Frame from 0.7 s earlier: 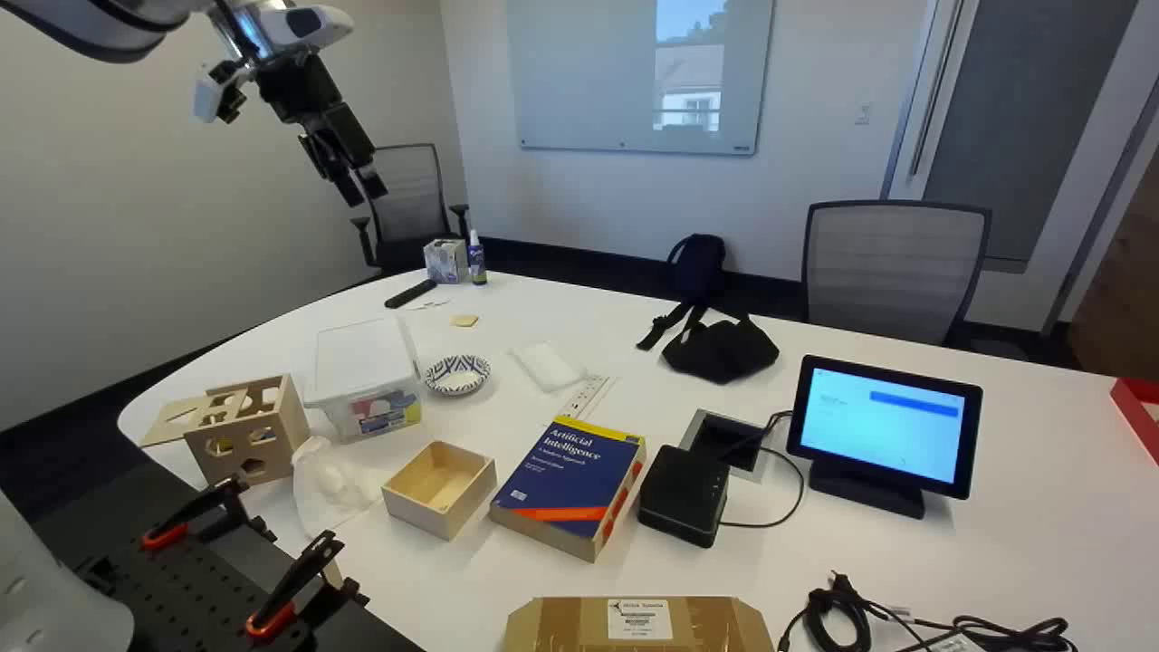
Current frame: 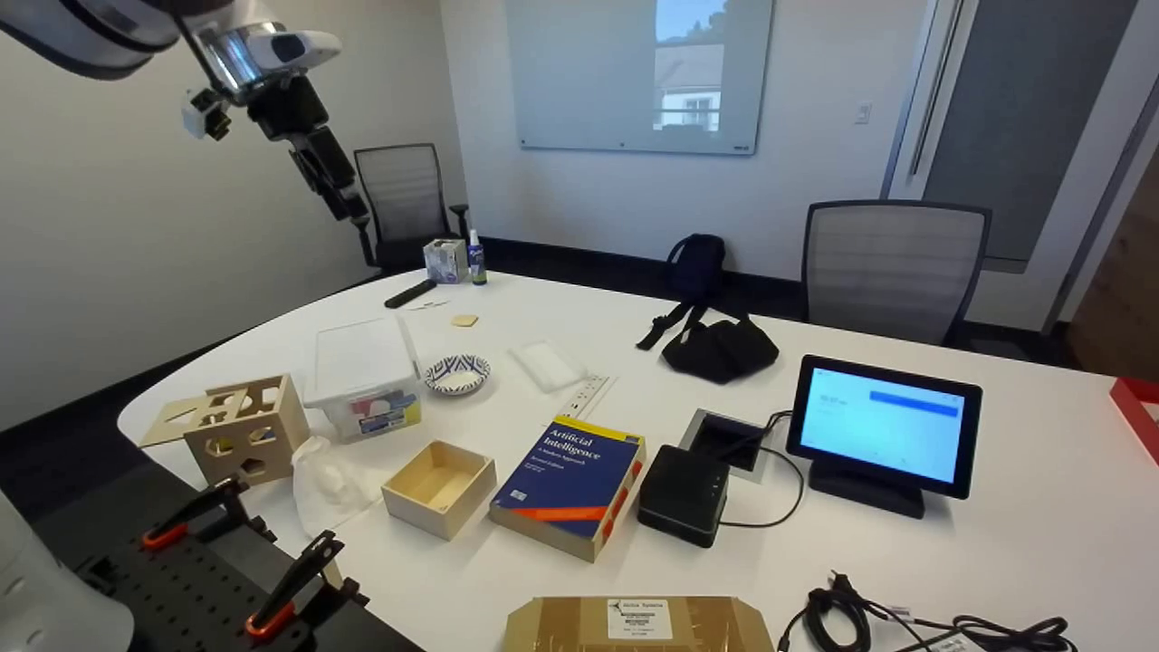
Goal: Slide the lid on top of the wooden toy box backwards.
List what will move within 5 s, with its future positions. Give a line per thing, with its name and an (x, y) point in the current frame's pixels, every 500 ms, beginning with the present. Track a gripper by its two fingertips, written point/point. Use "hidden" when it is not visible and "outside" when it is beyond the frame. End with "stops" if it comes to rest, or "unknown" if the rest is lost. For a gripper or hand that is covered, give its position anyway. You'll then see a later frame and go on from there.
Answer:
gripper: (364, 215)/(346, 217) (290, 282)/(287, 271) (269, 328)/(267, 315) (271, 366)/(265, 356) (275, 367)/(269, 357) (267, 373)/(262, 363) (219, 392)/(216, 380) (155, 411)/(159, 394) (125, 424)/(135, 404) (121, 443)/(134, 421) (127, 451)/(139, 428)

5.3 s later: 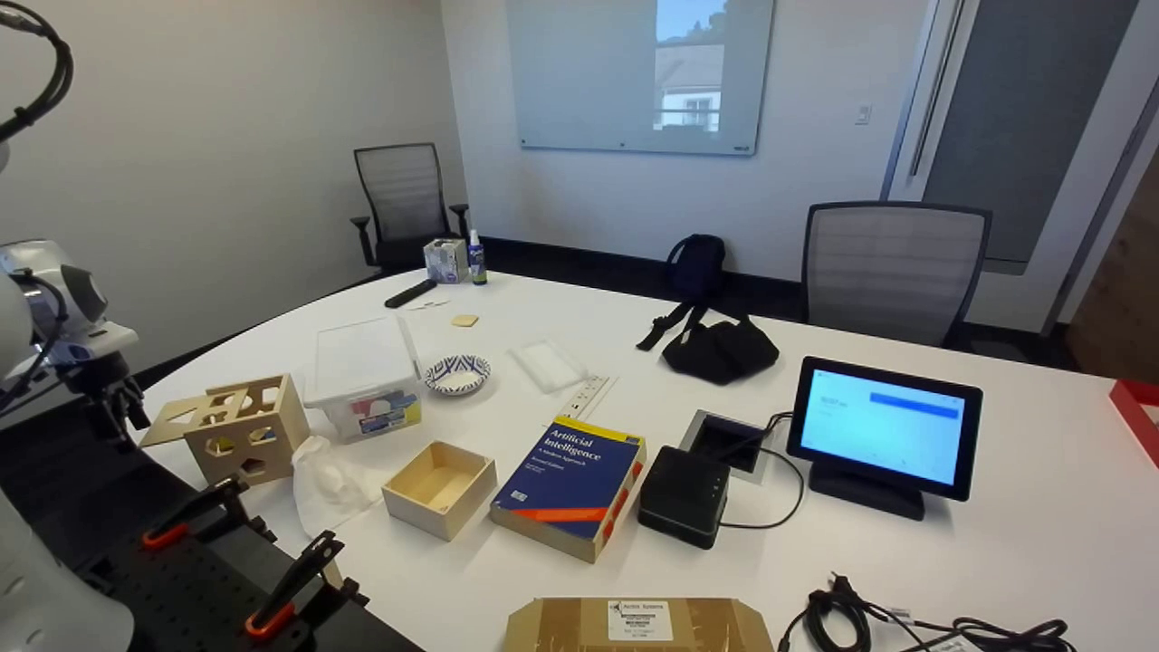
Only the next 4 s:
wooden sliding lid with shape cutouts: (196, 415) (196, 415) (201, 413) (217, 409) (232, 406) (243, 404) stops
gripper: (132, 449)/(143, 426) (141, 445)/(155, 422) (149, 443)/(166, 418) (161, 439)/(180, 414) (177, 434)/(196, 409) (185, 435)/(208, 409) (181, 437)/(206, 411) (177, 434)/(203, 409) (163, 424)/(187, 399)

